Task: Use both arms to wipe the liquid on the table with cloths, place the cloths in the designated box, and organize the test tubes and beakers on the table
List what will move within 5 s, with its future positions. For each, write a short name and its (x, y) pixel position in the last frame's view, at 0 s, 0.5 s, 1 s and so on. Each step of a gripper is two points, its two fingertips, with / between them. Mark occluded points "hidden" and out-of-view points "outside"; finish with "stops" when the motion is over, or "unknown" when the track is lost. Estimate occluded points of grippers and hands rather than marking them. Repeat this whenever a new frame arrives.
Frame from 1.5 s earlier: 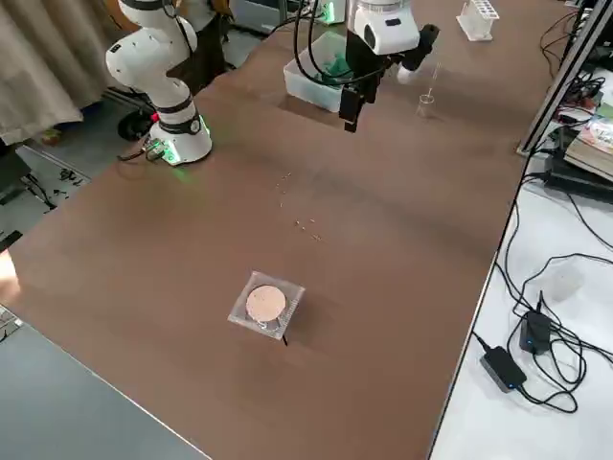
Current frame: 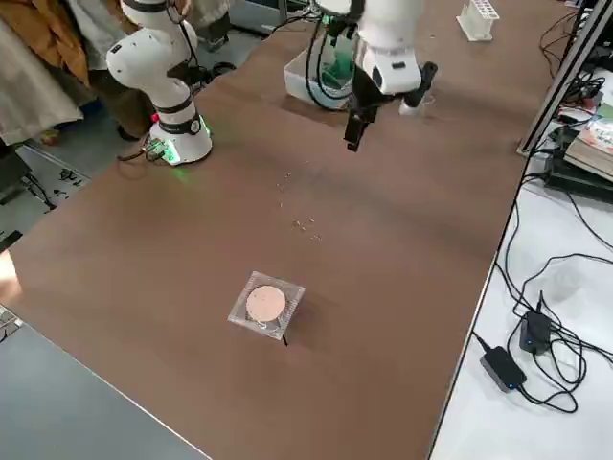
green cloth: (328, 79) (328, 79) (328, 79) (329, 80) (329, 81) (329, 81) (329, 81) (331, 81) (335, 94) (342, 115) (349, 136)
green cloth: (341, 68) (342, 68) (351, 63) (371, 49) (391, 36) (413, 22) (438, 8) (416, 36) (409, 39) (411, 27) (414, 14)
robot's left gripper: (335, 43)/(349, 37) (337, 60)/(351, 51) (340, 72)/(353, 63) (345, 72)/(349, 69) (381, 49)/(382, 48) (430, 20)/(430, 18) (444, 10)/(444, 9) (421, 42)/(421, 41) (407, 53)/(407, 52) (416, 42)/(416, 41) (419, 22)/(419, 21)
robot's right gripper: (353, 147)/(369, 121) (372, 132)/(386, 111) (361, 105)/(376, 88) (350, 82)/(366, 68) (341, 78)/(356, 66) (335, 76)/(350, 65) (317, 80)/(333, 70) (317, 87)/(329, 77) (326, 84)/(327, 84) (343, 53)/(344, 53) (355, 99)/(356, 98)

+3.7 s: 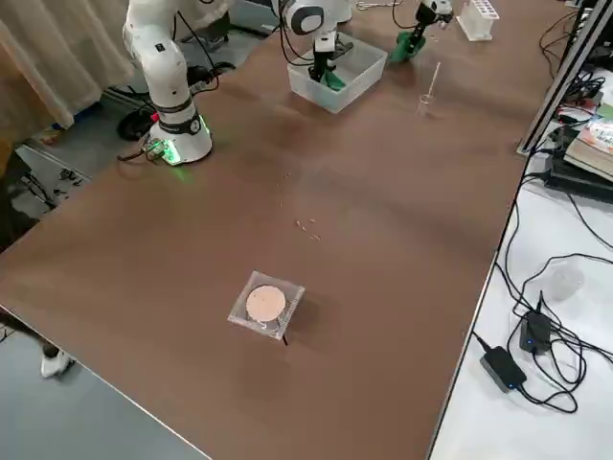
green cloth: (331, 81) (338, 103) (345, 124) (351, 145) (333, 185) (314, 225) (324, 220) (326, 230) (318, 251) (306, 252) (294, 252)
green cloth: (407, 47) (410, 34) (412, 21) (415, 9) (418, 30) (422, 50) (428, 60) (429, 47) (427, 28) hidden hidden
robot's left gripper: (410, 50)/(411, 50) (408, 52)/(408, 51) (419, 36)/(419, 35) (417, 14)/(417, 14) (418, 23)/(419, 23) (425, 54)/(426, 53) (434, 70)/(434, 69) (438, 53)/(438, 52) (428, 26)/(428, 24) (419, 7)/(419, 6) outside
robot's right gripper: (321, 88)/(329, 82) (328, 75)/(329, 75) (355, 60)/(356, 59) (343, 135)/(344, 134) (302, 195)/(303, 193) (290, 236)/(291, 234) (326, 205)/(326, 203) (294, 242)/(294, 240) (320, 238)/(320, 235) (327, 208)/(327, 205) (277, 249)/(278, 246)

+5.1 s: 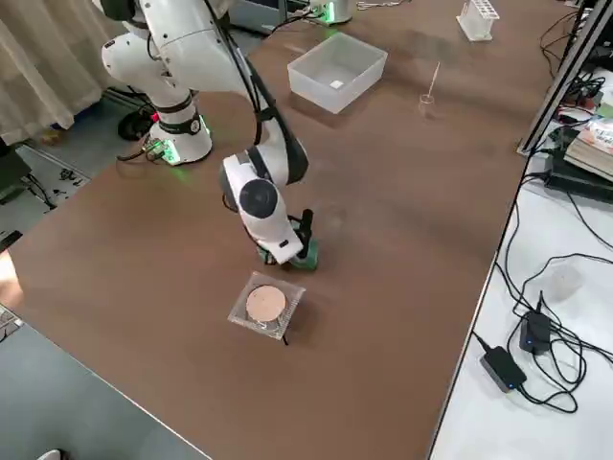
green cloth: (291, 252) (312, 195) (334, 137) (349, 86) (342, 61) (339, 62) (337, 69) (335, 77) stops
robot's left gripper: outside (398, 6)/(399, 5) (368, 22)/(370, 21) (354, 33)/(363, 30) (396, 20)/(406, 17) (436, 47)/(440, 46) (435, 60)/(436, 59) (437, 67)/(437, 66) stops
robot's right gripper: (277, 250)/(277, 247) (336, 174)/(336, 171) (343, 115)/(343, 112) (343, 82)/(344, 80) (336, 49)/(337, 47) (336, 55)/(343, 42) (387, 69)/(388, 46) (406, 94)/(397, 69) (416, 108)/(402, 85) (413, 113)/(397, 94) (420, 119)/(401, 104)

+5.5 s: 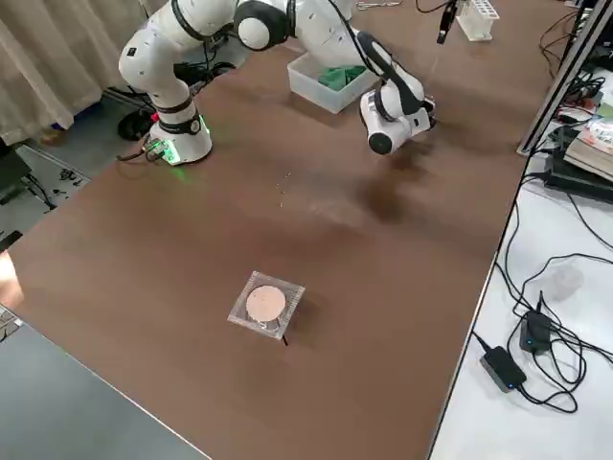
small glass beaker: (426, 105) (426, 105) (425, 104) (425, 103) (428, 106) (431, 108) hidden hidden hidden hidden (252, 264)
thin clear test tube: (436, 60) (456, 17) hidden hidden hidden hidden hidden hidden hidden hidden hidden
robot's left gripper: (441, 41)/(442, 41) outside outside outside outside outside outside outside outside outside outside
robot's right gripper: (431, 113)/(410, 102) (430, 108)/(409, 98) (430, 106)/(409, 96) (434, 105)/(413, 96) (432, 101)/(421, 97) (436, 101)/(428, 98) (443, 125)/(434, 121) (422, 154)/(411, 149) (378, 187)/(367, 181) (321, 222)/(309, 213) (269, 258)/(259, 246)

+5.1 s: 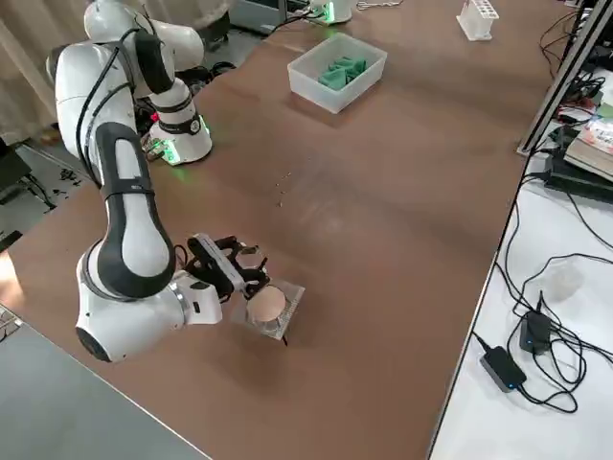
small glass beaker: (252, 264) (257, 274) (261, 284) stops
robot's right gripper: (270, 259)/(260, 247) (278, 271)/(269, 259) (281, 283)/(273, 270) (283, 289)/(273, 272) (284, 297)/(264, 264) (274, 301)/(255, 267) (252, 302)/(234, 268) (237, 275)/(216, 237) (308, 182)/(283, 142) (407, 129)/(387, 95) (397, 146)/(394, 114)

